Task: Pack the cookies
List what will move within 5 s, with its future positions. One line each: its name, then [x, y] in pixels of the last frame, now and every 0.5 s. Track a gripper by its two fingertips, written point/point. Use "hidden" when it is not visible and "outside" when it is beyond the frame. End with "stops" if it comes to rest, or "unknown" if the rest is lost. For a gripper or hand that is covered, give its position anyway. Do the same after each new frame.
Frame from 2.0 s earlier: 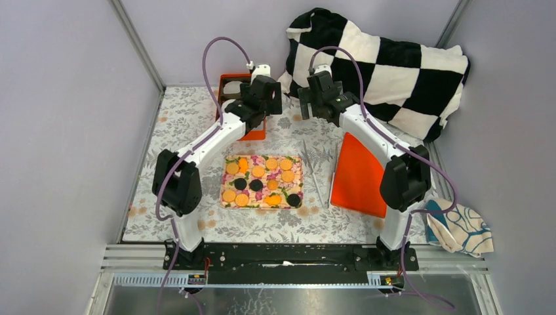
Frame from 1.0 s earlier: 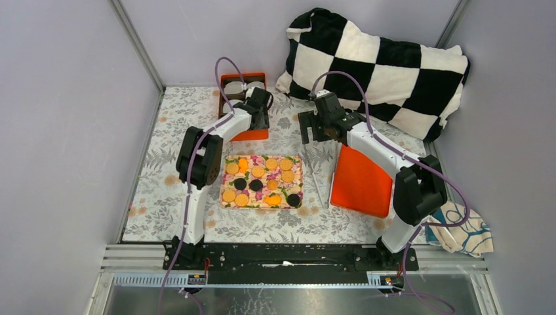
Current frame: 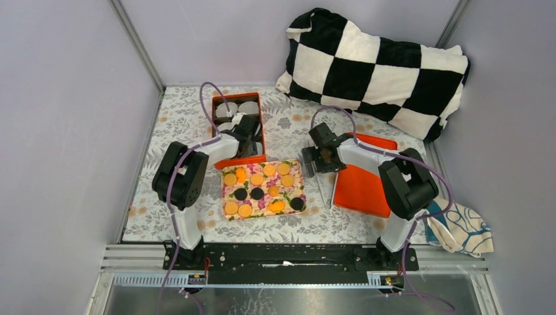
orange box with white paper cups: [239, 130] [236, 143] [235, 145] [235, 145] [235, 145] [235, 144] [234, 139] [231, 134] [231, 134] [231, 138] [230, 157]
floral cookie tray: [263, 189] [265, 203] [266, 206] [266, 206] [266, 206] [271, 203] [284, 190] [285, 182] [285, 181] [287, 179] [294, 172]
metal tongs: [325, 174] [326, 172] [327, 169] [327, 169] [327, 169] [328, 169] [332, 166] [335, 160] [336, 160] [337, 157] [343, 149]
flat orange lid: [365, 175] [366, 175] [367, 175] [367, 175] [367, 175] [368, 175] [372, 175] [375, 175] [376, 175] stops
round golden cookie: [287, 181] [290, 192] [290, 194] [290, 194] [290, 194] [293, 190] [302, 171] [301, 161] [300, 160] [300, 156] [299, 148]
round golden cookie: [283, 169] [285, 180] [285, 182] [285, 182] [285, 182] [287, 178] [293, 162] [290, 153] [290, 152] [289, 150] [286, 145]
round golden cookie: [269, 170] [270, 182] [270, 184] [270, 184] [270, 184] [273, 181] [280, 168] [279, 161] [279, 160] [278, 159] [280, 156]
robot's left gripper: [235, 155]/[248, 152] [239, 170]/[252, 168] [238, 160]/[256, 156] [247, 160]/[247, 160] [247, 161]/[247, 161] [246, 161]/[246, 161] [247, 162]/[247, 162] [249, 167]/[249, 167] [255, 145]/[255, 145] [250, 157]/[250, 157] [249, 188]/[249, 188]
robot's right gripper: [312, 176]/[333, 171] [313, 165]/[334, 160] [313, 145]/[331, 143] [307, 188]/[307, 188] [302, 198]/[302, 198] [302, 175]/[302, 175] [300, 154]/[300, 154] [297, 145]/[297, 145] [297, 145]/[297, 145] [294, 141]/[294, 141] [287, 136]/[287, 136]

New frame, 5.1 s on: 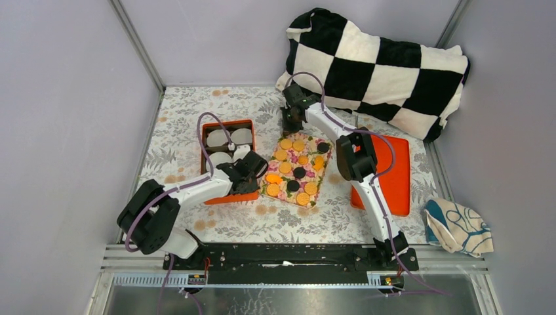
metal tongs: [344, 146] [344, 146] [344, 146] [344, 146] [343, 146] [340, 146] [337, 145] [337, 145] [337, 145] [338, 141] [338, 134]
round golden cookie: [299, 145] [286, 141] stops
round golden cookie: [286, 144] [274, 144] [274, 144] [274, 144] [274, 144] [274, 144] [274, 144] [274, 144] [274, 144] hidden hidden
robot's left gripper: [251, 189]/[251, 189] [257, 191]/[257, 191] [254, 154]/[265, 152] [259, 154]/[270, 153] [259, 155]/[270, 154] [259, 156]/[270, 155] [261, 158]/[272, 157] [263, 159]/[273, 158] [264, 159]/[274, 158] [264, 160]/[274, 159] [272, 149]/[282, 148]
robot's right gripper: [284, 136]/[284, 136] [267, 138]/[267, 138] [275, 126]/[292, 122] [311, 150]/[333, 144] [332, 154]/[344, 153] [327, 151]/[330, 150] [322, 144]/[341, 143] [329, 158]/[348, 157] [328, 158]/[347, 160] [334, 157]/[339, 157] [326, 137]/[334, 136]

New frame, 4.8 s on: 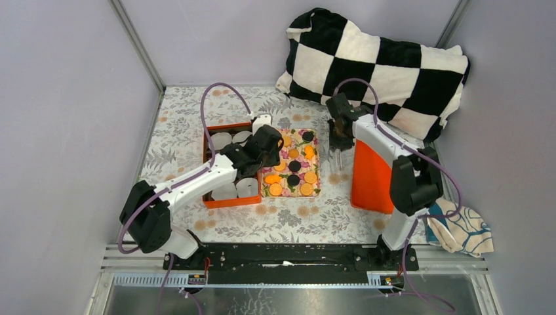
metal tongs: [339, 139] [337, 125] [322, 131] [309, 144] [304, 151] [302, 151] [281, 141] [260, 142] [255, 152] [238, 164] [238, 164]
round golden cookie: [286, 141] [286, 141] [286, 141] [286, 141] [287, 140] [287, 135] [265, 124] [242, 127] [242, 138] stops
robot's left gripper: [268, 157]/[277, 157] [276, 139]/[287, 138] [265, 145]/[277, 144] [246, 144]/[265, 140] [243, 144]/[262, 140] [240, 145]/[259, 141] [229, 142]/[244, 136] [223, 142]/[238, 135] [224, 144]/[239, 137] [228, 144]/[243, 137] [226, 162]/[239, 156]
robot's right gripper: [334, 150]/[340, 150] [330, 140]/[338, 139] [321, 143]/[329, 141] [306, 156]/[315, 153] [304, 161]/[313, 157] [302, 163]/[308, 160] [280, 145]/[287, 142] [260, 153]/[266, 150] [256, 156]/[268, 149] [258, 155]/[271, 148] [270, 165]/[284, 157]

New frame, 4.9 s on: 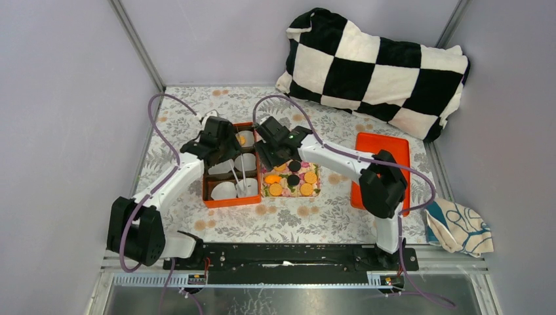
metal tongs: [238, 164] [238, 164] [236, 162] [258, 140] [295, 142] [308, 142] [329, 145] [338, 146] stops
robot's left gripper: [227, 155]/[240, 149] [227, 169]/[233, 166] [232, 166]/[232, 166] [253, 143]/[253, 143] [288, 142]/[288, 142] [299, 145]/[299, 145] [328, 154]/[328, 154] [329, 155]/[342, 149] [290, 116]/[306, 109] [273, 125]/[290, 119] [271, 130]/[289, 124]
robot's right gripper: [268, 166]/[281, 159] [271, 162]/[285, 154] [274, 166]/[287, 159] [277, 159]/[292, 150] [305, 162]/[321, 155] [319, 169]/[336, 164] [325, 171]/[345, 168] [329, 172]/[351, 170] [329, 164]/[349, 164] [331, 157]/[350, 157] [327, 161]/[346, 162]

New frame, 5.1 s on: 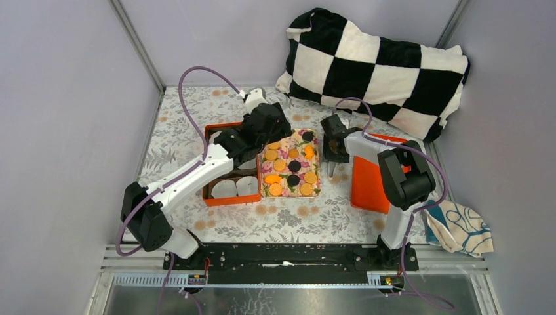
metal tongs: [336, 146] [339, 141] [344, 127] [345, 128] [325, 141] [304, 152] [291, 157] [286, 154] [271, 137] [249, 139] [238, 142]
round golden cookie: [274, 144] [274, 144] [274, 144] [274, 144] [274, 144] [274, 144] [273, 143] [273, 142] [255, 124] [232, 127] [222, 138]
robot's left gripper: [271, 131]/[288, 125] [267, 131]/[284, 125] [267, 129]/[285, 123] [264, 131]/[282, 125] [258, 131]/[277, 124] [231, 130]/[252, 119] [227, 134]/[247, 122] [223, 135]/[243, 123] [190, 117]/[205, 98] [188, 117]/[203, 98] [185, 117]/[200, 99]
robot's right gripper: [329, 162]/[340, 162] [336, 165]/[340, 165] [338, 139]/[347, 139] [339, 147]/[346, 146] [320, 155]/[328, 153] [302, 167]/[311, 163] [293, 169]/[301, 165] [289, 165]/[296, 161] [278, 144]/[285, 140] [249, 149]/[255, 145] [241, 149]/[249, 144]

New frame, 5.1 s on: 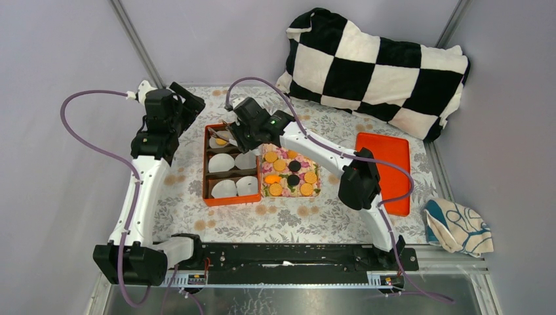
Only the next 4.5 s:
metal tongs: [236, 142] [255, 147] [286, 157] [290, 171] [284, 168] [279, 163] [263, 165] [260, 170] [250, 172] [243, 174]
round golden cookie: [271, 157] [271, 157] [271, 157] [271, 157] [271, 154] [265, 148] [246, 152] [246, 160] stops
robot's left gripper: [185, 118]/[201, 99] [191, 122]/[206, 104] [199, 126]/[213, 110] [199, 126]/[214, 110] [200, 127]/[214, 111] [201, 128]/[215, 112] stops
robot's right gripper: [240, 149]/[248, 143] [256, 152]/[263, 146] [292, 170]/[300, 165] [298, 187]/[307, 182] [293, 183]/[300, 178] [288, 167]/[294, 163] [272, 175]/[278, 170] [268, 176]/[277, 168] [271, 173]/[282, 164] [263, 191]/[273, 180]

